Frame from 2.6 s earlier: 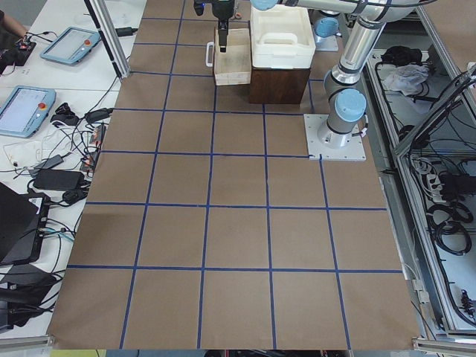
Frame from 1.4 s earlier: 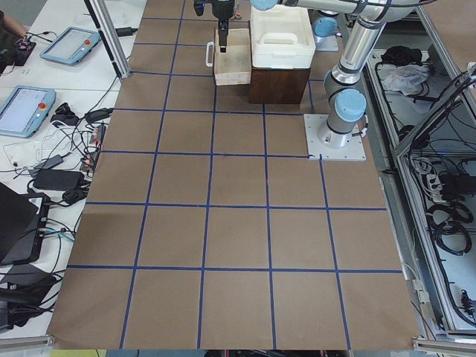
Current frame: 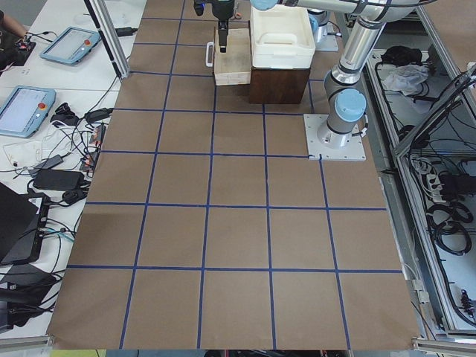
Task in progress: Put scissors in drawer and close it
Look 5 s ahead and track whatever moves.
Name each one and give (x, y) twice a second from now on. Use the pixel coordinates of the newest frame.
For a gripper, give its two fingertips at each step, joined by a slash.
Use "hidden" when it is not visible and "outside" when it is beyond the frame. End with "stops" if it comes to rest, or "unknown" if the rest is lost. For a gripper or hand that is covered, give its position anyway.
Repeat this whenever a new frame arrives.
robot's right gripper: outside outside (247, 3)/(234, 1) (245, 8)/(232, 6) (244, 10)/(231, 8) (244, 10)/(232, 9) (244, 11)/(232, 10) (243, 11)/(233, 10) (241, 11)/(235, 11) (239, 9)/(235, 9) (238, 4)/(233, 4)

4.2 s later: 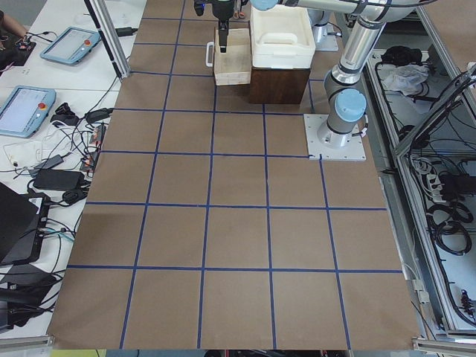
orange-handled scissors: (239, 11) (237, 7) (236, 4) hidden hidden hidden hidden hidden (230, 31) (232, 41) (234, 45)
robot's right gripper: (240, 10)/(235, 10) (239, 7)/(234, 7) outside outside outside outside (222, 5)/(216, 5) (225, 17)/(219, 17) (231, 32)/(225, 32) (234, 40)/(228, 40) (236, 45)/(230, 45)

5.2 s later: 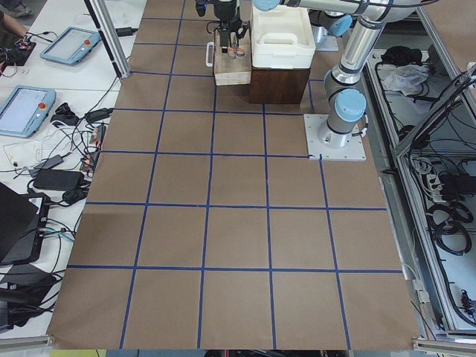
orange-handled scissors: (234, 47) (235, 48) (236, 49) (236, 53) (236, 56) stops
robot's left gripper: (225, 53)/(226, 38) (225, 53)/(225, 37) (223, 53)/(224, 37) (223, 54)/(223, 38) (224, 55)/(225, 39) (222, 55)/(224, 39) (220, 56)/(221, 40) (217, 56)/(218, 40) (201, 53)/(203, 37) (186, 53)/(190, 38) (185, 61)/(189, 47)
robot's right gripper: (237, 46)/(231, 47) (239, 48)/(233, 49) (239, 49)/(233, 49) (244, 47)/(227, 49) (241, 44)/(223, 45) (236, 21)/(217, 19) outside outside outside outside outside

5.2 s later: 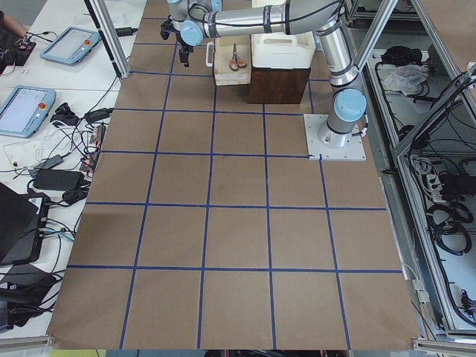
wooden drawer with white handle: (233, 57) (233, 57) (233, 57) (233, 57) (234, 57) (235, 57) (236, 57) (238, 57) (241, 57) (246, 57) (251, 57)
robot's left gripper: (187, 64)/(191, 51) (192, 71)/(196, 58) (197, 73)/(200, 60) (199, 73)/(202, 60) (201, 73)/(204, 60) (203, 73)/(206, 60) (205, 73)/(207, 60) (206, 71)/(208, 58) (209, 70)/(212, 57) (212, 70)/(215, 56) (219, 70)/(222, 57)

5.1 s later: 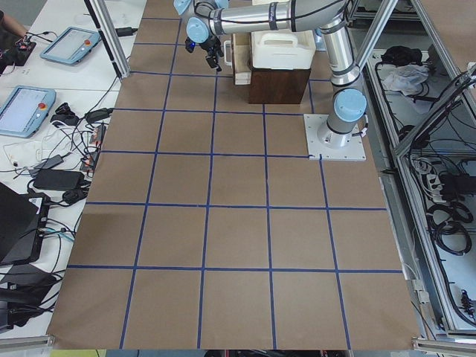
wooden drawer with white handle: (251, 57) (256, 57) (258, 57) (259, 57) (261, 57) (263, 57) stops
robot's left gripper: (220, 71)/(222, 57) (225, 71)/(227, 58) (231, 70)/(233, 57) (236, 70)/(237, 57) (240, 71)/(240, 58) (242, 71)/(243, 58) (245, 72)/(246, 59) (247, 71)/(248, 58) (249, 71)/(249, 58) (250, 70)/(250, 57) (242, 71)/(242, 58)

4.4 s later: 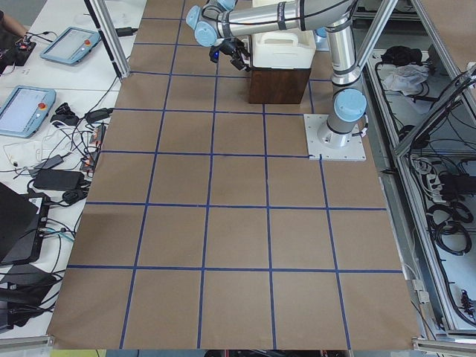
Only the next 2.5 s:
robot's left gripper: (250, 70)/(250, 57) (245, 71)/(245, 58) (231, 70)/(231, 57) (225, 60)/(225, 45) (224, 56)/(224, 41) (218, 57)/(216, 42)

